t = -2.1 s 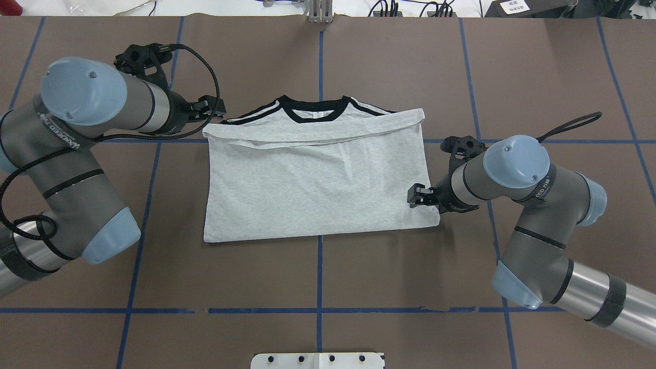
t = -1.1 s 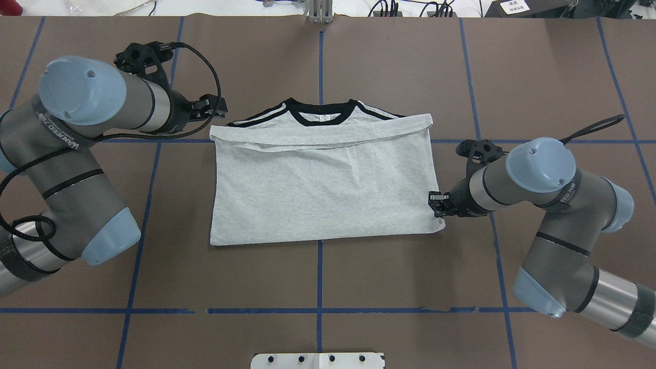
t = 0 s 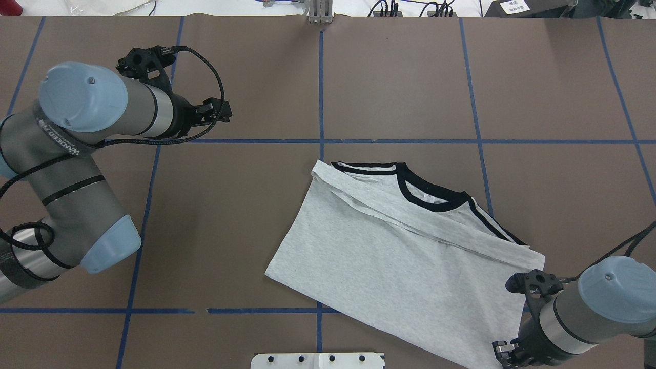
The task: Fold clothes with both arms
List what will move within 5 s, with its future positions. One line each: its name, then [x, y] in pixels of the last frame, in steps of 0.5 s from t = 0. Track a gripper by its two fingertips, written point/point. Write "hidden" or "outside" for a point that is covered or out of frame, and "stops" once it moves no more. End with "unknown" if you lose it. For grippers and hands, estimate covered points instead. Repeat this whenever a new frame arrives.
grey T-shirt with black trim: [407, 262] [408, 264] [408, 264] [408, 264] [408, 264] [408, 264] [408, 264] [405, 262] [397, 256] [372, 242] [349, 219]
robot's left gripper: [187, 130]/[226, 117] [200, 149]/[239, 136] [241, 242]/[280, 225] [259, 294]/[295, 275] [261, 290]/[295, 273] [262, 284]/[294, 267] [269, 280]/[296, 265] [281, 267]/[283, 266] [273, 236]/[275, 235] [256, 185]/[257, 184] [248, 142]/[249, 141]
robot's right gripper: [504, 362]/[505, 362] [490, 363]/[516, 363] [476, 273]/[517, 281] [478, 232]/[518, 244] [479, 225]/[518, 237] [480, 222]/[519, 235] [481, 221]/[520, 234] [482, 219]/[521, 232] [483, 217]/[522, 230] stops

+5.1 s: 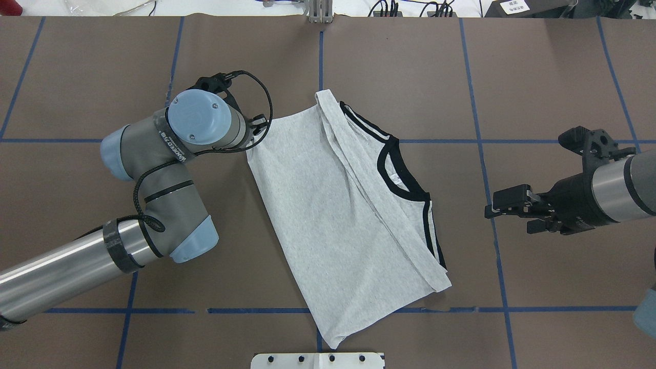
grey T-shirt with black trim: [345, 215] [337, 196] [330, 182] [324, 169] stops
robot's left gripper: [249, 137]/[250, 136] [260, 108]/[262, 107] [273, 80]/[274, 79] [268, 73]/[279, 69] [239, 62]/[271, 52] [201, 87]/[238, 79] [183, 116]/[222, 108] [184, 127]/[224, 119] [187, 131]/[226, 123] stops
robot's right gripper: [486, 213]/[525, 227] [487, 213]/[526, 227] [486, 212]/[525, 226] [482, 211]/[521, 225] [462, 207]/[500, 219] [415, 209]/[456, 215] [355, 221]/[397, 220] [344, 232]/[383, 228] [351, 239]/[390, 235] [360, 243]/[398, 237] [356, 243]/[395, 237]

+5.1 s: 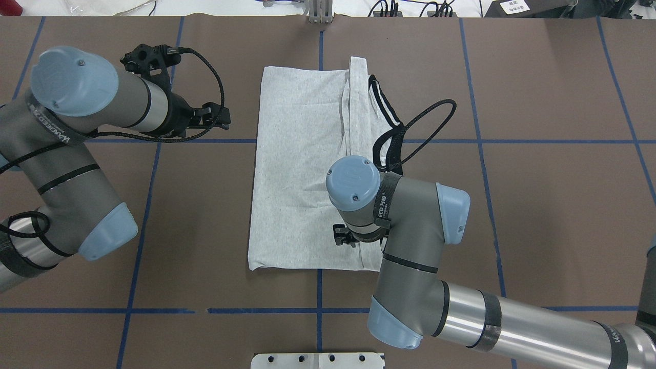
robot's left gripper: [187, 131]/[226, 124] [188, 131]/[227, 123] [191, 130]/[230, 122] [192, 131]/[231, 122] [195, 134]/[234, 124] [195, 134]/[235, 125] [194, 135]/[233, 125] [195, 134]/[234, 125] [196, 134]/[235, 125] stops
robot's right gripper: [356, 243]/[394, 237] [356, 248]/[395, 242] [361, 250]/[399, 243] [384, 244]/[423, 237] [421, 234]/[461, 227] [386, 194]/[425, 185] [355, 163]/[391, 153] [353, 157]/[388, 146] [364, 157]/[397, 145] [408, 149]/[441, 136] [398, 132]/[433, 120]

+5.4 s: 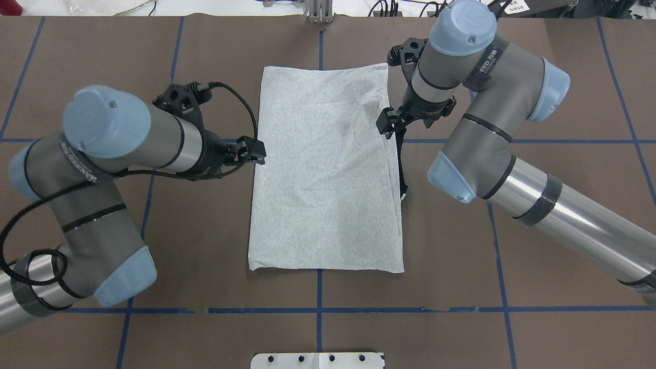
robot's left gripper: [222, 170]/[261, 158] [250, 249]/[287, 231] [245, 271]/[280, 252] [240, 266]/[274, 248] [243, 265]/[273, 249] [249, 265]/[273, 253] [252, 265]/[272, 254] [262, 259]/[264, 258] [267, 258]/[269, 257] stops
robot's right gripper: [389, 135]/[425, 125] [394, 152]/[433, 147] [390, 164]/[430, 161] [388, 165]/[428, 162] [389, 165]/[429, 162] [389, 164]/[430, 161] [390, 164]/[430, 161] [390, 164]/[430, 161] [387, 174]/[428, 175] [368, 217]/[410, 227] [363, 248]/[399, 270]

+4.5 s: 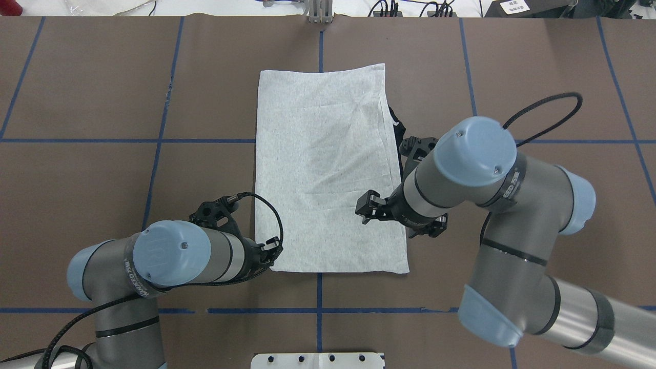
grey T-shirt with black trim: [328, 172] [328, 172] [328, 172] [328, 172] [328, 173] [328, 174] [328, 175] [325, 202] [321, 227] [319, 204] [318, 187]
robot's left gripper: [269, 261]/[271, 260] [269, 261]/[271, 260] [271, 261]/[272, 260] [271, 261]/[272, 260] [270, 261]/[272, 260] [270, 260]/[272, 260] [269, 261]/[271, 260] [270, 294]/[272, 293] [257, 324]/[259, 323] [257, 274]/[259, 272] [253, 196]/[254, 195]
robot's right gripper: [367, 219]/[409, 231] [363, 249]/[400, 271] [370, 252]/[404, 273] [369, 254]/[403, 275] [368, 254]/[400, 274] [377, 260]/[383, 263] [372, 257]/[375, 258] [369, 272]/[373, 274] [371, 296]/[374, 298] [364, 238]/[368, 240] [358, 178]/[361, 181]

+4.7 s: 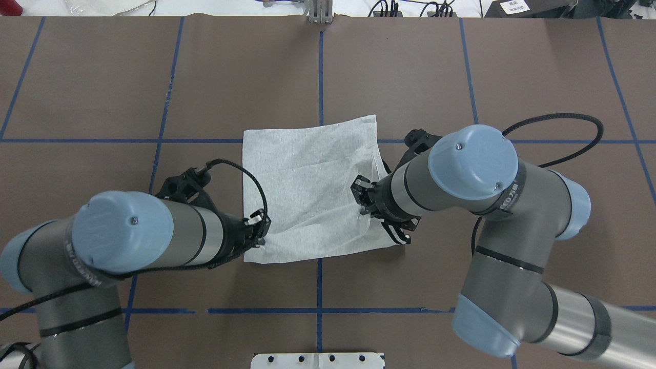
grey T-shirt with black trim: [319, 193] [318, 184] [317, 176] stops
robot's left gripper: [259, 244]/[261, 243] [252, 177]/[254, 176] [245, 143]/[255, 133] [210, 135]/[241, 110] [166, 131]/[203, 114] [59, 81]/[102, 81] outside outside outside outside outside
robot's right gripper: [364, 215]/[367, 217] [353, 163]/[356, 165] [342, 135]/[353, 143] [339, 111]/[369, 135] [366, 104]/[401, 124] [467, 94]/[507, 103] [596, 99]/[637, 98] outside outside outside outside

